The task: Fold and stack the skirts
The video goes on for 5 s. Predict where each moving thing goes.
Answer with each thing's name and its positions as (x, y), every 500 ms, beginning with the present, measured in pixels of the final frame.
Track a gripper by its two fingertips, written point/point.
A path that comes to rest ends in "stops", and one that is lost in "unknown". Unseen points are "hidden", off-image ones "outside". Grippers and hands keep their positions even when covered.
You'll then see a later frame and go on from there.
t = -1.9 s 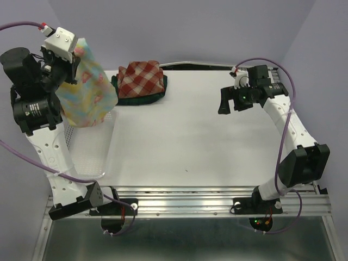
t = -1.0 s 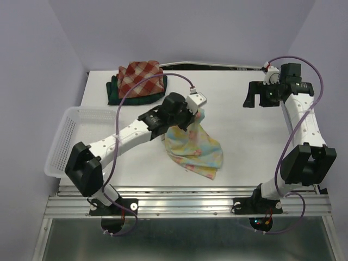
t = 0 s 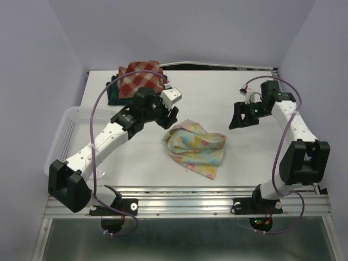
pastel floral skirt: (196, 147) (196, 147) (196, 147) (195, 146) (193, 146) (193, 125) (193, 101) (192, 116) (196, 122) (200, 125) (201, 126)
robot's left gripper: (170, 111)/(178, 120) (162, 131)/(168, 140) (167, 132)/(170, 136) (172, 128)/(172, 128) (170, 138)/(170, 138) (163, 120)/(163, 120) (166, 84)/(166, 84) (171, 150)/(171, 150) (162, 125)/(162, 129) (163, 133)/(165, 140) (177, 147)/(176, 161)
robot's right gripper: (230, 128)/(239, 126) (224, 140)/(233, 137) (222, 140)/(230, 135) (221, 141)/(227, 134) (224, 135)/(224, 135) (232, 101)/(232, 101) (243, 73)/(243, 73) (237, 128)/(237, 128) (240, 124)/(240, 124) (244, 141)/(244, 141) (245, 141)/(245, 141)

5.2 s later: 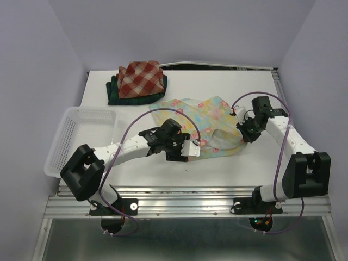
pastel floral skirt: (201, 126) (201, 126) (203, 124) (205, 120) (210, 99) (210, 103) (210, 108) (210, 125) (210, 126) (211, 129) (212, 133)
robot's left gripper: (182, 143)/(181, 157) (182, 159)/(180, 167) (176, 137)/(176, 137) (174, 105)/(174, 105) (183, 69)/(183, 69) (186, 50)/(186, 50) (178, 133)/(178, 133) (177, 145)/(177, 152) (179, 139)/(181, 147) (176, 136)/(179, 140) (179, 108)/(183, 112)
robot's right gripper: (245, 141)/(245, 141) (246, 141)/(246, 141) (252, 136)/(252, 136) (267, 98)/(267, 98) (266, 62)/(266, 62) (282, 37)/(282, 37) (253, 135)/(253, 135) (248, 142)/(258, 129) (241, 119)/(250, 110) (240, 121)/(245, 117) (232, 153)/(237, 147)

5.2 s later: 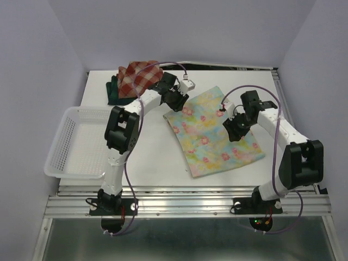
pastel floral skirt: (213, 135) (214, 135) (212, 138) (200, 140) (200, 140) (200, 140) (200, 139) (200, 139) (199, 132) (195, 130) (194, 140)
robot's left gripper: (178, 105)/(182, 110) (188, 136)/(191, 143) (183, 133)/(186, 138) (171, 134)/(173, 140) (175, 93)/(177, 100) (171, 96)/(175, 101) (168, 97)/(172, 102) (170, 105)/(170, 106) (169, 99)/(169, 99) (164, 99)/(164, 99) (160, 132)/(162, 136)
robot's right gripper: (230, 141)/(235, 135) (241, 145)/(246, 140) (234, 157)/(238, 152) (221, 165)/(223, 160) (225, 95)/(231, 89) (223, 99)/(228, 92) (224, 101)/(226, 97) (225, 99)/(225, 99) (227, 91)/(227, 91) (233, 87)/(233, 87) (227, 137)/(228, 135)

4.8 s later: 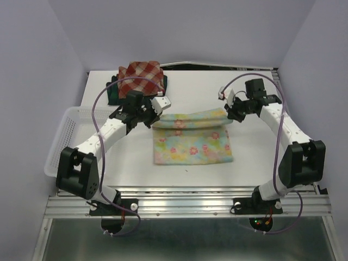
robot's left gripper: (159, 118)/(159, 118) (158, 130)/(162, 142) (165, 141)/(167, 152) (164, 142)/(167, 151) (165, 140)/(168, 148) (166, 144)/(167, 146) (166, 138)/(166, 138) (167, 150)/(167, 150) stops
robot's right gripper: (230, 116)/(230, 116) (227, 137)/(233, 125) (224, 153)/(227, 143) (225, 152)/(228, 143) (221, 146)/(223, 137) (224, 148)/(224, 148) (224, 136)/(224, 136) (225, 151)/(228, 144) (224, 141)/(229, 138) (225, 145)/(230, 143) (228, 146)/(232, 146)

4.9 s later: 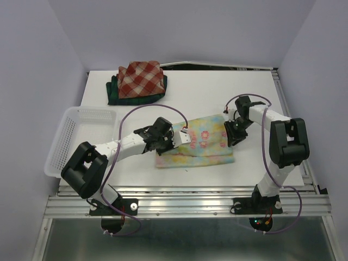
pastel floral skirt: (196, 144) (196, 143) (199, 143) (200, 147) (200, 147) (200, 147) (200, 147) (202, 153) (201, 154) (195, 151) (190, 148)
robot's left gripper: (168, 148)/(168, 148) (169, 148)/(169, 148) (168, 142)/(168, 142) (168, 150)/(168, 150) (169, 151)/(169, 151) (170, 151)/(170, 151) (170, 151)/(170, 151) (176, 163)/(176, 166) (176, 155)/(177, 162) (167, 140)/(170, 145) (161, 136)/(161, 136)
robot's right gripper: (228, 146)/(232, 145) (228, 146)/(228, 146) (232, 139)/(232, 139) (232, 143)/(235, 142) (230, 145)/(234, 144) (230, 148)/(233, 147) (235, 140)/(235, 140) (239, 150)/(240, 150) (237, 143)/(244, 141) (235, 153)/(242, 151) (230, 132)/(232, 132)

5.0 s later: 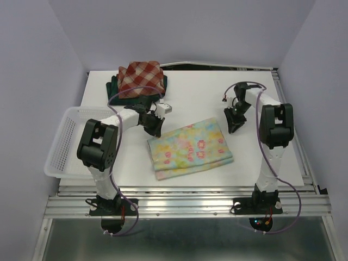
pastel floral skirt: (190, 148) (188, 145) (193, 150) (193, 144) (193, 139) (194, 135) stops
robot's left gripper: (161, 136)/(161, 136) (160, 134)/(160, 134) (169, 148)/(172, 151) (167, 136)/(172, 140) (173, 143)/(175, 144) (167, 129)/(172, 131) (191, 127)/(196, 132) (196, 136)/(201, 141) (200, 137)/(206, 143) (204, 141)/(204, 141) (208, 142)/(208, 142)
robot's right gripper: (230, 132)/(232, 131) (224, 109)/(232, 108) (231, 140)/(242, 139) (228, 147)/(237, 148) (227, 136)/(227, 136) (215, 108)/(225, 109) (217, 118)/(228, 122) (213, 134)/(218, 140) (213, 138)/(215, 141) stops

